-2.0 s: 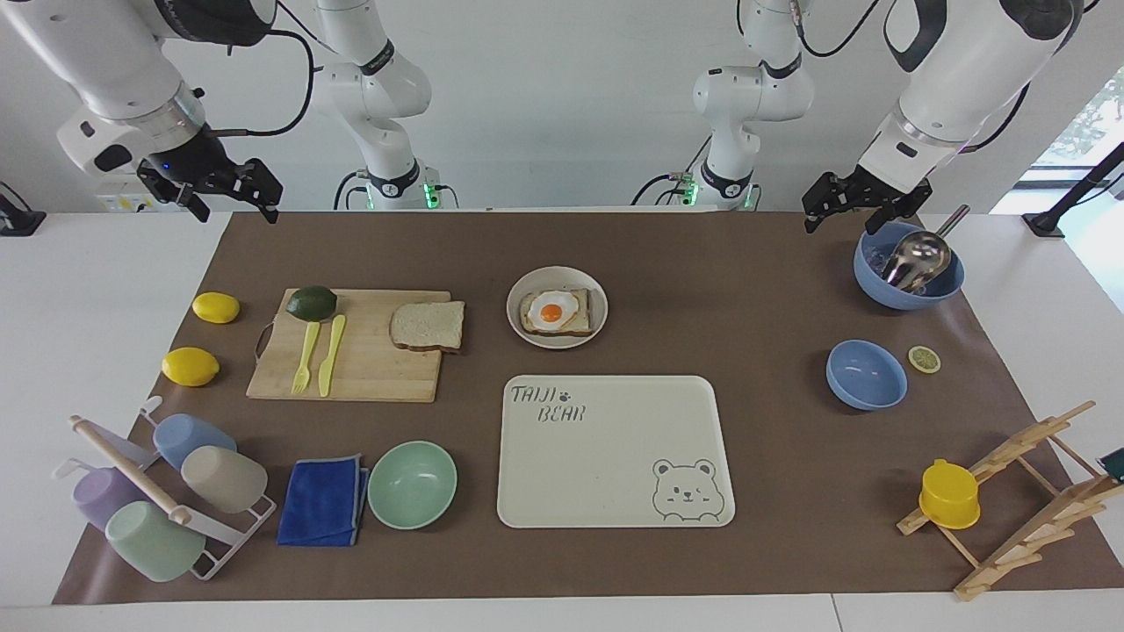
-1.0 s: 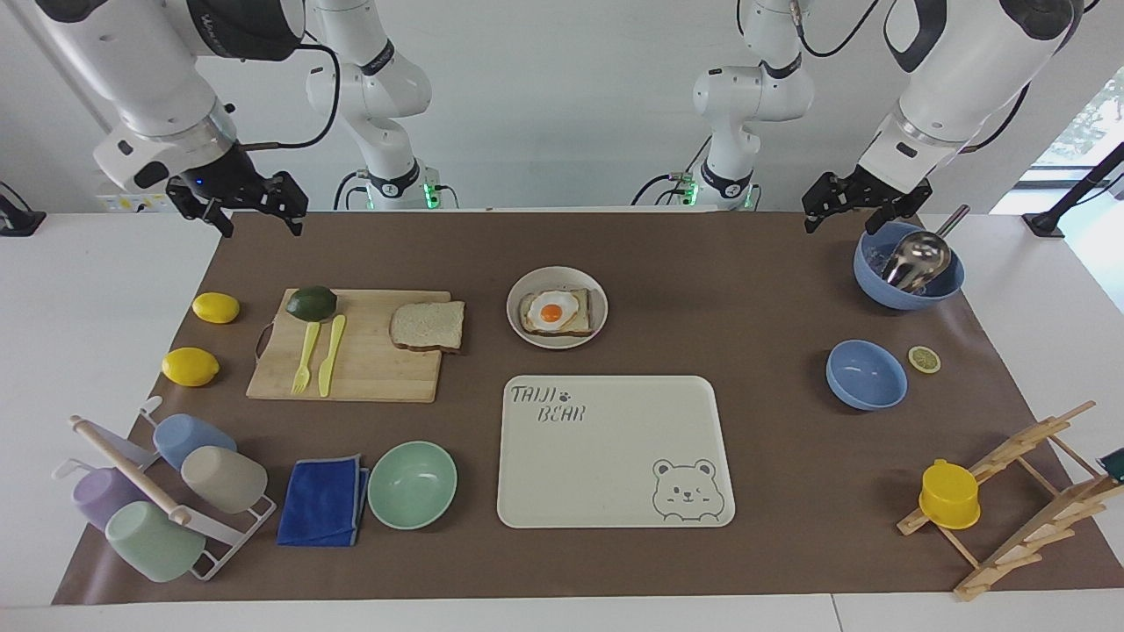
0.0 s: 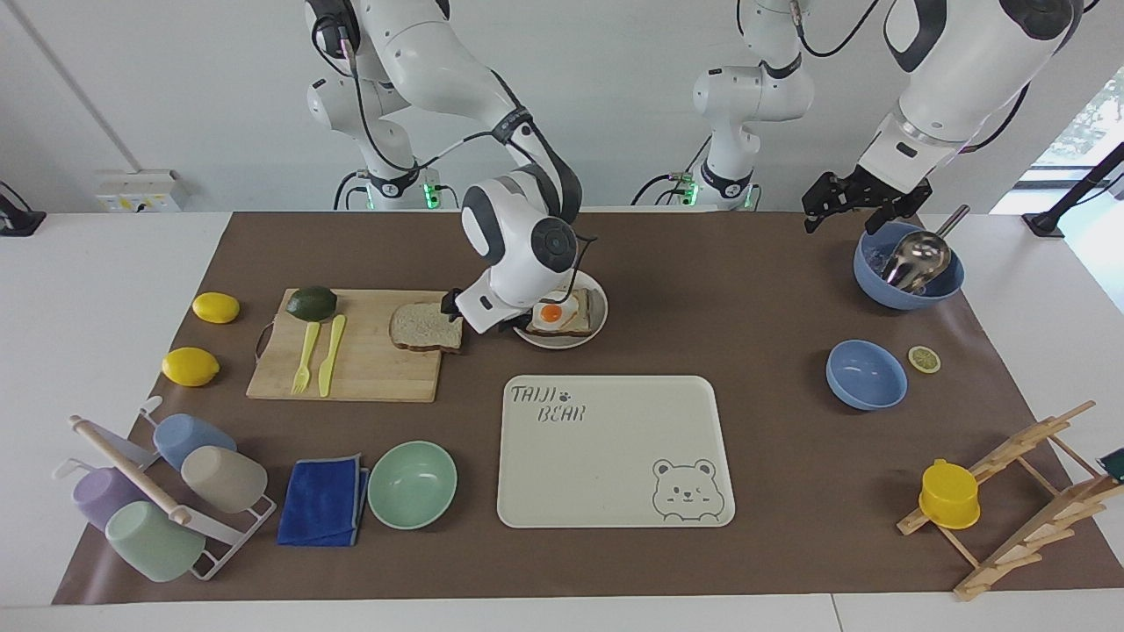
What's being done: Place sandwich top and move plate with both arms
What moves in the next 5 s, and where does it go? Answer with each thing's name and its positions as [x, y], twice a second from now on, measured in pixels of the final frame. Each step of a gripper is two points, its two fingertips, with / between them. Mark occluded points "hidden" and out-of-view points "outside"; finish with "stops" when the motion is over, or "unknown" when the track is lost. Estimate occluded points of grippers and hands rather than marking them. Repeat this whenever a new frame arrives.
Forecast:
plain bread slice: [427, 327] [426, 327] [421, 327] [418, 327] [526, 299] [546, 304] stops
robot's left gripper: [813, 228]/[869, 229] [813, 228]/[869, 229] [813, 228]/[869, 229] [813, 228]/[869, 229] [813, 228]/[870, 229] [820, 228]/[876, 228] [820, 228]/[876, 228] [817, 228]/[873, 228] [732, 250]/[784, 248] [647, 282]/[694, 281] [617, 304]/[658, 304]
robot's right gripper: [453, 319]/[498, 328] [434, 318]/[476, 327] [435, 317]/[460, 322] [466, 300]/[474, 301] [541, 277]/[545, 277] [567, 286]/[571, 286] [566, 291]/[593, 291] [418, 261]/[476, 268] [231, 224]/[290, 236] [237, 222]/[298, 233] [232, 215]/[293, 224]

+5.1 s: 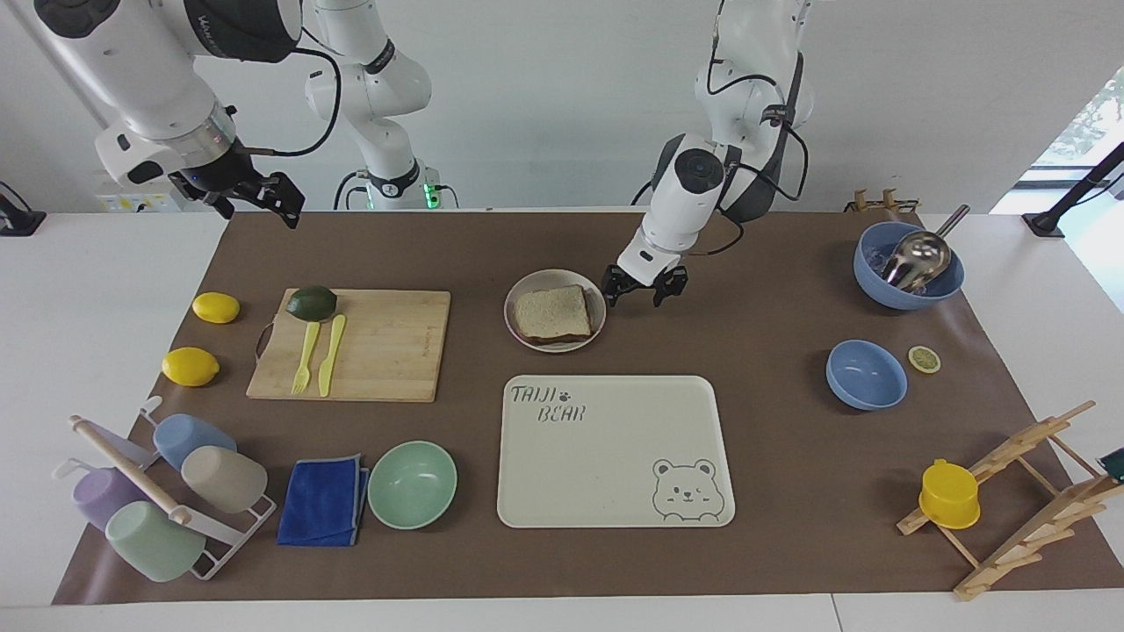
plain bread slice: [551, 311] [551, 311] [551, 311] [551, 311] [552, 313] [569, 321] [599, 332] [617, 371] [628, 438] [624, 453] [625, 455]
round white plate: [555, 311] [555, 311] [555, 311] [555, 311] [556, 311] [571, 318] [600, 328] [616, 367] [627, 432] [624, 446] [625, 448]
toast with fried egg: [555, 316] [555, 316] [555, 316] [555, 316] [556, 318] [571, 326] [601, 337] [618, 376] [628, 443] [624, 457] [625, 459]
robot's left gripper: [612, 304]/[653, 303] [594, 306]/[628, 308] [595, 308]/[620, 311] [593, 311]/[609, 312] [599, 311]/[600, 312] [614, 317]/[615, 317] [655, 322]/[657, 322] [672, 362]/[674, 362] [683, 431]/[685, 431] [681, 444]/[683, 444] [673, 451]/[679, 452]
robot's right gripper: [231, 214]/[292, 223] [220, 219]/[282, 227] [217, 218]/[278, 226] [220, 216]/[281, 224] [207, 221]/[269, 225] stops

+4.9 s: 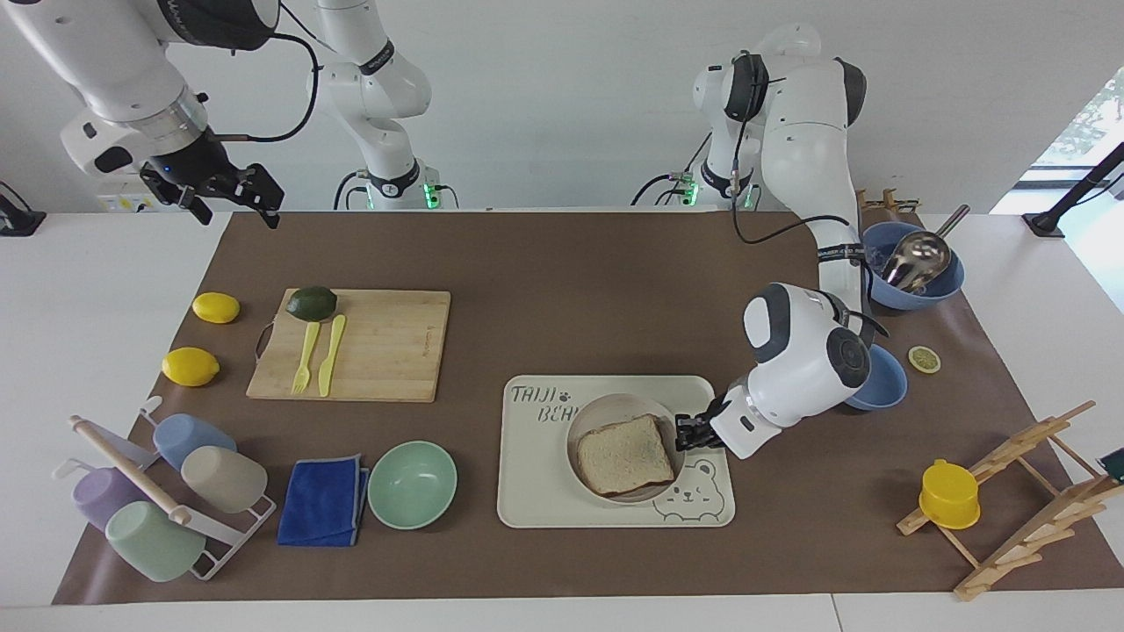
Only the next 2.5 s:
robot's left gripper: [676, 451]/[679, 451] [671, 438]/[707, 444] [724, 394]/[769, 404] [825, 311]/[876, 315] [848, 233]/[905, 225] [808, 203]/[864, 197]

